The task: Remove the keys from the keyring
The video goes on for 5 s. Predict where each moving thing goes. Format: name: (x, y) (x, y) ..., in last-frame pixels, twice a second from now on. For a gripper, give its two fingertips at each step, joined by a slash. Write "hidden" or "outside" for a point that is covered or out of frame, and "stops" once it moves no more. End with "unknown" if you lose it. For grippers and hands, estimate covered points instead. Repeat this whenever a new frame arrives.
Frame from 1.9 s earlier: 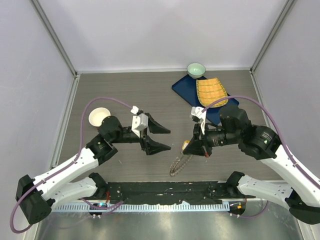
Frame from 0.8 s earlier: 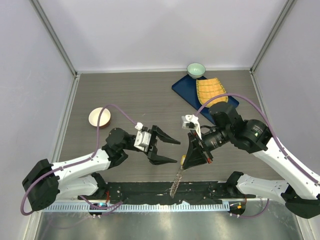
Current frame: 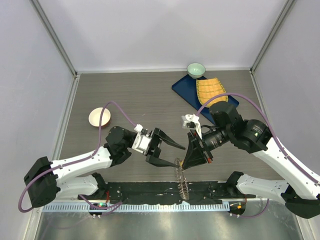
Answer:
large metal keyring disc with small rings: (182, 179) (178, 170) (183, 161) (176, 162) (174, 158) (174, 152) (170, 152) (169, 155) (169, 156) (171, 154) (173, 151)
key with yellow tag: (181, 163) (180, 157) hidden hidden hidden hidden (169, 141) (166, 145) (169, 143) stops
robot's left gripper: (184, 150)/(179, 166) (169, 141)/(171, 156) (139, 121)/(151, 126) (114, 122)/(125, 120) (112, 122)/(123, 120) (118, 115)/(129, 118) (147, 122)/(155, 137) (162, 136)/(165, 156) (166, 134)/(169, 150) (166, 141)/(166, 141) (166, 141)/(166, 142)
robot's right gripper: (183, 167)/(183, 167) (182, 159)/(182, 159) (185, 152)/(185, 152) (174, 157)/(174, 157) (175, 150)/(175, 150) (174, 139)/(174, 139) (176, 140)/(176, 140) (173, 145)/(173, 145) (172, 146)/(172, 146) (175, 141)/(175, 141) (177, 140)/(177, 140)

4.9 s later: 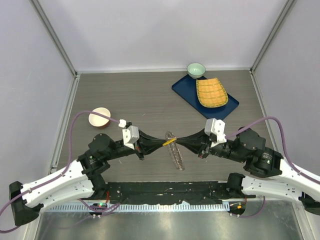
large metal keyring disc with small rings: (174, 151) (168, 152) (173, 156) (173, 161) (171, 162) (176, 159) (175, 158) (172, 156) (170, 155) (169, 156) (168, 157)
key with yellow tag: (169, 142) (166, 143) (167, 145) (168, 148) (167, 150) (169, 149) (172, 149) (171, 149) (168, 149) (167, 152) (165, 155)
robot's left gripper: (166, 141)/(166, 141) (169, 146)/(169, 146) (159, 139)/(164, 151) (162, 137)/(165, 155) (167, 147)/(167, 151) (167, 150)/(167, 151) (171, 151)/(171, 157) (160, 136)/(163, 150) (167, 137)/(169, 147) (168, 146)/(168, 146) (169, 150)/(169, 150)
robot's right gripper: (176, 140)/(176, 140) (172, 143)/(172, 143) (175, 144)/(175, 144) (175, 150)/(175, 150) (173, 151)/(173, 151) (177, 150)/(177, 150) (177, 143)/(177, 143) (177, 142)/(177, 142) (171, 144)/(171, 144) (170, 145)/(170, 145) (171, 149)/(172, 145)

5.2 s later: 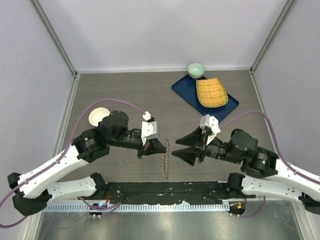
large metal keyring disc with small rings: (166, 159) (157, 156) (149, 160) (150, 163) (152, 162) (154, 164) (153, 165) (154, 165) (152, 163) (152, 159) (154, 153)
key with yellow tag: (163, 155) hidden hidden hidden hidden hidden hidden (150, 158) (148, 160) (147, 157) (152, 149)
robot's left gripper: (166, 151)/(166, 151) (157, 150)/(157, 150) (148, 154)/(148, 154) (147, 154)/(147, 154) (150, 154)/(150, 154) (151, 155)/(152, 155) (151, 155)/(151, 155) (153, 155)/(153, 156) (153, 156)/(153, 157) (152, 154)/(152, 156) (152, 119)/(161, 135)
robot's right gripper: (171, 152)/(175, 141) (171, 153)/(175, 144) (170, 147)/(173, 137) (167, 148)/(168, 142) (162, 150)/(162, 143) (156, 157)/(156, 152) (155, 159)/(154, 154) (154, 158)/(154, 154) (153, 158)/(152, 156) (152, 155)/(152, 155) (156, 145)/(156, 145)

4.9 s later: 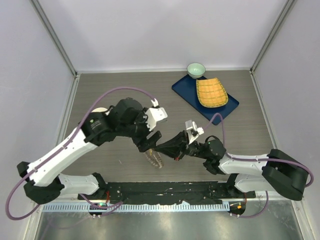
large metal keyring disc with small rings: (153, 155) (157, 149) (160, 145) (162, 141) (164, 139) (165, 139) (161, 135) (170, 134) (180, 136) (188, 139) (192, 145)
key with yellow tag: (150, 151) (155, 144) (159, 140) (160, 136) (162, 133) (161, 130) (162, 137) (160, 135) (155, 131) (150, 127) (148, 128)
robot's left gripper: (149, 131)/(156, 146) (144, 117)/(152, 133) (148, 130)/(154, 147) (153, 123)/(163, 142) (156, 121)/(166, 137) (163, 129)/(163, 130) (168, 138)/(168, 138) (164, 135)/(164, 135) (155, 130)/(155, 130) (152, 127)/(152, 127) (148, 128)/(149, 129)
robot's right gripper: (155, 148)/(155, 148) (159, 141)/(159, 141) (163, 137)/(163, 137) (164, 131)/(164, 131) (166, 129)/(166, 129) (166, 127)/(166, 127) (164, 122)/(164, 122) (170, 122)/(170, 122) (194, 121)/(194, 121) (194, 128)/(194, 128) (191, 134)/(191, 134)

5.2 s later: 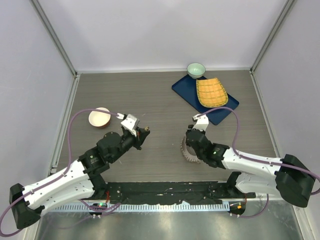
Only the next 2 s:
key with yellow tag: (147, 128) (143, 127) (140, 134) (139, 137) (138, 139)
robot's left gripper: (148, 130)/(149, 130) (144, 127)/(144, 127) (140, 132)/(141, 132) (133, 138)/(136, 137) (125, 124)/(141, 121)
robot's right gripper: (188, 132)/(191, 132) (185, 128)/(201, 127) (202, 133)/(218, 134) (205, 133)/(222, 135) (202, 131)/(220, 134)

